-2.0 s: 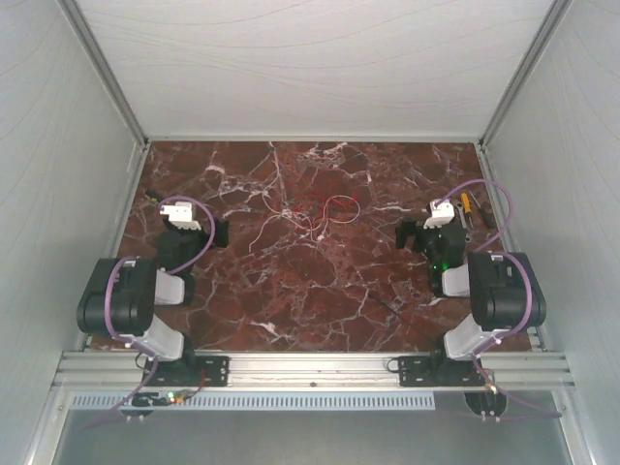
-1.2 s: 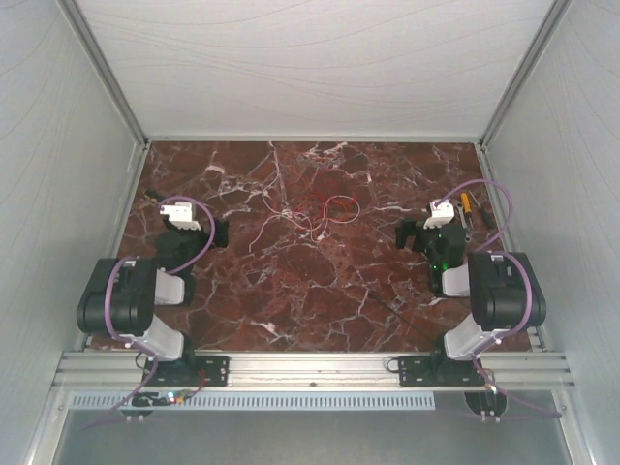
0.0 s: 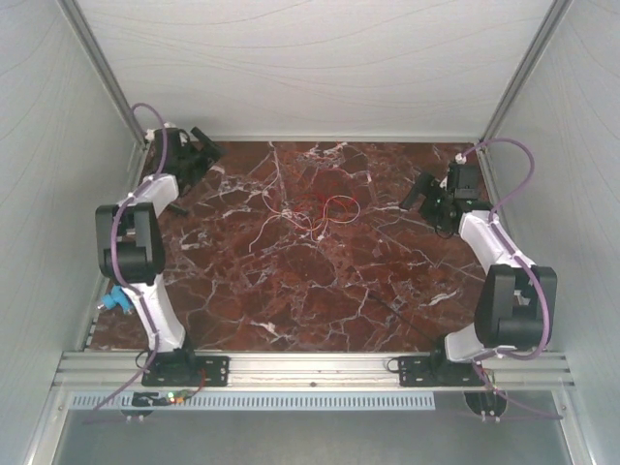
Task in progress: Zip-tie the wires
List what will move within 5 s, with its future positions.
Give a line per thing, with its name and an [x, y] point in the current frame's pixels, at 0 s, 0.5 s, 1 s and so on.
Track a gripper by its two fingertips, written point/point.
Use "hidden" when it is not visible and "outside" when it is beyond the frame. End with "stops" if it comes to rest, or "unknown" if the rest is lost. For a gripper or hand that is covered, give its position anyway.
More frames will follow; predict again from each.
white wire: [305, 216] [305, 216] [305, 216] [305, 216] [304, 214] [290, 185] [282, 155] [278, 133] [247, 123] [245, 117] [246, 114]
orange wire: [320, 210] [320, 210] [320, 210] [320, 210] [320, 210] [308, 183] [301, 165] stops
red wire: [327, 194] [327, 194] [327, 194] [327, 194] [327, 194] [317, 189] [309, 186] stops
robot's left gripper: [208, 171]/[226, 152] [258, 159]/[280, 147] [266, 163]/[283, 156] [274, 166]/[277, 165] [273, 154]/[273, 154] [254, 79]/[254, 79] outside outside outside outside outside
robot's right gripper: [401, 205]/[427, 221] [391, 218]/[417, 232] [389, 222]/[416, 235] [386, 227]/[412, 240] [384, 230]/[410, 243] [380, 224]/[407, 236] [376, 197]/[404, 204] [349, 174]/[377, 165] [292, 161]/[311, 139] [258, 185]/[268, 161] [260, 194]/[271, 176]

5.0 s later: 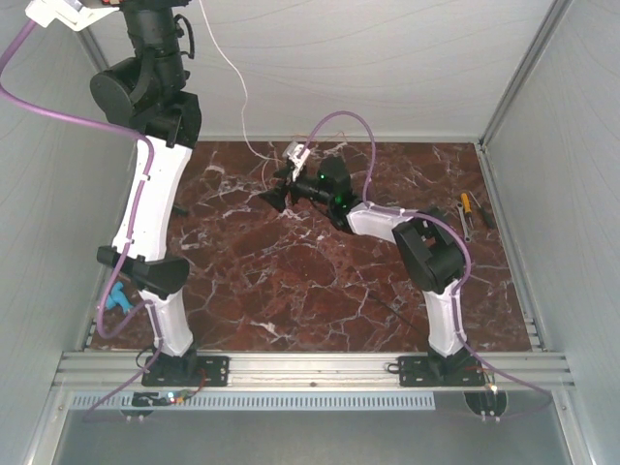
white wire: [246, 114] [248, 116] [249, 110] [261, 116] [278, 102] [286, 100] [299, 137] [310, 217] [307, 249] [298, 258] [291, 265]
orange wire: [299, 165] [299, 165] [299, 165] [302, 166] [303, 173] [303, 179] [304, 185] stops
robot's left gripper: outside outside outside outside outside outside [200, 75]/[200, 75] [223, 205]/[223, 205] [208, 249]/[208, 249] [177, 265]/[177, 265] [167, 262]/[167, 262]
robot's right gripper: [260, 194]/[271, 176] [265, 196]/[265, 196] [262, 180]/[262, 180] [268, 111]/[268, 111] [295, 61]/[295, 61] [362, 34]/[362, 34] [411, 105]/[411, 105] [424, 189]/[424, 189] [402, 233]/[402, 233] [395, 248]/[396, 247] [381, 262]/[396, 254]

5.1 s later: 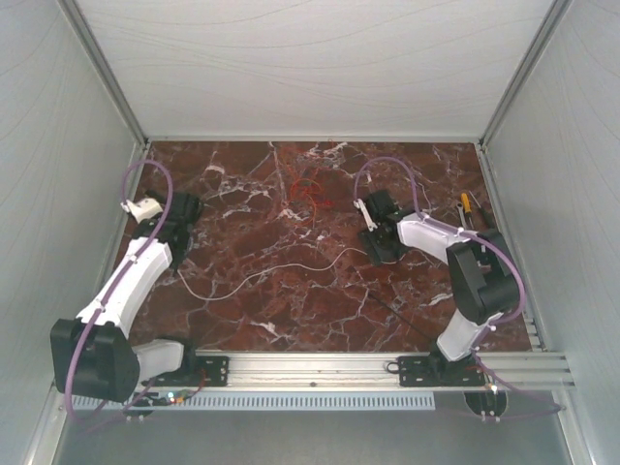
robot's left gripper: [166, 261]/[166, 261] [152, 263]/[152, 263] [129, 273]/[154, 248] [126, 232]/[153, 205] [177, 183]/[210, 167] [228, 163]/[256, 146] [241, 200]/[261, 177] [274, 204]/[288, 193] [285, 194]/[292, 189] [290, 195]/[295, 191] [287, 199]/[293, 196]
robot's right gripper: [380, 264]/[396, 255] [364, 267]/[392, 255] [357, 251]/[387, 243] [359, 227]/[392, 221] [357, 200]/[387, 201] [358, 199]/[388, 202] [365, 206]/[391, 215] [361, 214]/[385, 224] [362, 217]/[388, 227] stops

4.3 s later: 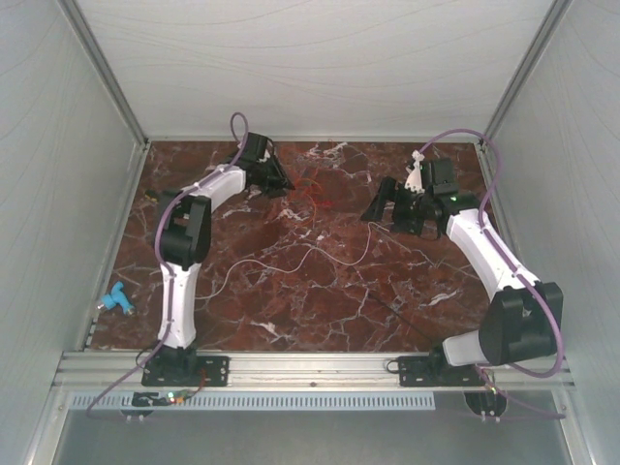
orange wire: [304, 185] [304, 185] [304, 185] [304, 185] [304, 183] [300, 171] [297, 146] [285, 117] [274, 115] stops
red wire: [308, 192] [308, 192] [308, 192] [308, 192] [308, 192] [306, 189] [302, 183] [300, 179] [296, 181] [292, 183] [291, 183]
robot's left gripper: [289, 193]/[295, 188] [286, 199]/[294, 195] [288, 199]/[291, 197] [292, 200]/[292, 200] [289, 185]/[289, 185] [286, 149]/[286, 149] [282, 81]/[282, 81] outside outside outside outside
robot's right gripper: [363, 218]/[389, 228] [365, 219]/[390, 229] [365, 220]/[390, 230] [365, 222]/[390, 232] [364, 222]/[389, 232] [359, 202]/[383, 212] [341, 184]/[366, 183] [339, 171]/[365, 165] [337, 165]/[362, 157] [315, 193]/[334, 177] [294, 188]/[308, 177]

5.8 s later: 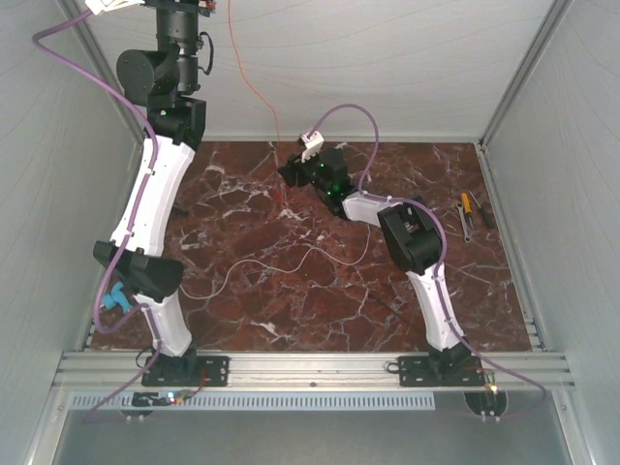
orange wire: [271, 108] [271, 108] [271, 108] [287, 106] [309, 99] [324, 98] [341, 159] [344, 207] [329, 230] [313, 253] [306, 264]
red wire: [291, 183] [291, 182] [291, 181] [294, 185] [298, 191] stops
robot's left gripper: outside outside outside outside outside outside [194, 100]/[194, 100] [184, 171]/[184, 171] [178, 221]/[178, 221] [158, 234]/[158, 234] [153, 252]/[153, 252]
robot's right gripper: [279, 167]/[288, 162] [280, 156]/[280, 156] [282, 135]/[282, 135] [292, 82]/[292, 82] [333, 66]/[333, 66] [371, 59]/[371, 59] [413, 125]/[413, 125] [415, 184]/[415, 184] [388, 213]/[388, 213] [365, 235]/[365, 235] [363, 241]/[366, 239]

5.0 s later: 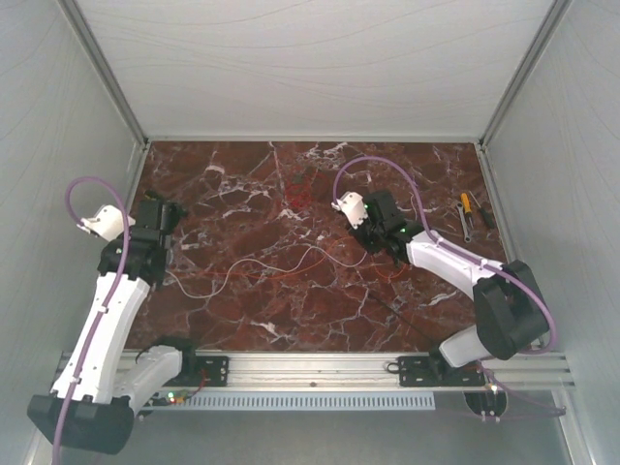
robot's left gripper: [153, 253]/[153, 253] [156, 246]/[156, 246] [150, 234]/[150, 234] [160, 234]/[160, 234] [164, 240]/[170, 231] [154, 230]/[168, 209] [186, 216]/[206, 201] [228, 255]/[244, 247] [233, 277]/[249, 270] [244, 266]/[244, 266] [238, 263]/[255, 260]
robot's right gripper: [363, 241]/[366, 239] [354, 233]/[357, 230] [349, 226]/[356, 220] [343, 227]/[351, 221] [341, 228]/[349, 222] [341, 228]/[349, 222] [340, 230]/[348, 224] [340, 234]/[348, 228] stops

